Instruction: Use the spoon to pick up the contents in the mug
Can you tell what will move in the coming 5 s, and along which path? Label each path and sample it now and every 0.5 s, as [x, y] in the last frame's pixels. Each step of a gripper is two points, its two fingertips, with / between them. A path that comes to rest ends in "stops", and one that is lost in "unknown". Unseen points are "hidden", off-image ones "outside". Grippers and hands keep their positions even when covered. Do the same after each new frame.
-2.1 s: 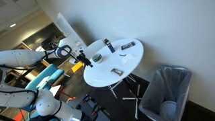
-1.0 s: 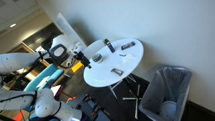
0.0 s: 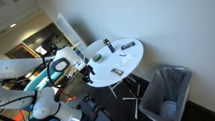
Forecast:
white plastic spoon: [98, 81] [98, 81] [98, 81] [98, 81] [98, 81] [98, 81] [98, 81] [98, 81] [96, 78] [91, 71] [87, 63]
gripper: [93, 82]/[94, 75] [96, 83]/[98, 74] [96, 85]/[99, 76] [100, 85]/[103, 77] [101, 84]/[105, 76] [100, 84]/[104, 76] [101, 83]/[104, 77] [102, 80]/[103, 78] [102, 79]/[102, 78] [95, 70]/[95, 69] [90, 60]/[90, 60]

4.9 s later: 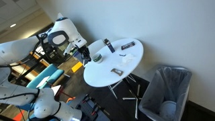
white plastic spoon: [87, 64] [89, 59] [93, 53] [97, 49] [97, 50] [97, 51] [97, 51] [98, 52] [98, 53] stops
gripper: [91, 61]/[91, 60] [92, 60]/[92, 59] [95, 47]/[95, 46] [100, 44]/[100, 43] [99, 46]/[99, 46] [97, 45]/[97, 45] [99, 47]/[98, 47] [99, 46]/[99, 46] [99, 48]/[98, 48] [99, 49]/[99, 49] [99, 50]/[99, 49]

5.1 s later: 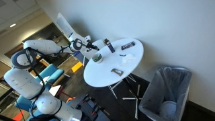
white plastic spoon: [98, 55] [97, 56] [97, 57] [96, 59] [95, 60] [95, 60] [96, 60] [96, 58] [95, 58] [94, 57] [92, 57]
scoop of brownish food: hidden hidden hidden hidden hidden hidden hidden [95, 61] [93, 60] [92, 59] [90, 59]
gripper: [99, 50]/[98, 50] [99, 51]/[98, 51] [99, 53]/[98, 53] [98, 55]/[97, 55] [97, 57]/[97, 57] [98, 57]/[97, 57] [98, 57]/[98, 56] [99, 55]/[98, 54] [98, 54]/[98, 54] [97, 54]/[97, 54] [96, 54]/[96, 54]

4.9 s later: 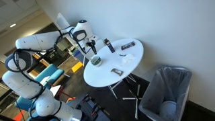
white plastic spoon: [92, 57] [92, 58] [92, 61] [92, 64] [93, 67] [95, 69] [96, 71] [98, 72] stops
scoop of brownish food: [90, 59] [90, 60] [89, 63] [89, 66] [90, 69] [91, 71] [93, 72] [94, 74] stops
gripper: [96, 54]/[96, 54] [96, 56]/[95, 55] [96, 59]/[96, 58] [96, 62]/[96, 62] [97, 66]/[97, 65] [98, 68]/[98, 67] [99, 70]/[99, 69] [101, 71]/[101, 70] [102, 72]/[102, 71] [102, 73]/[102, 69] [98, 66]/[98, 61]

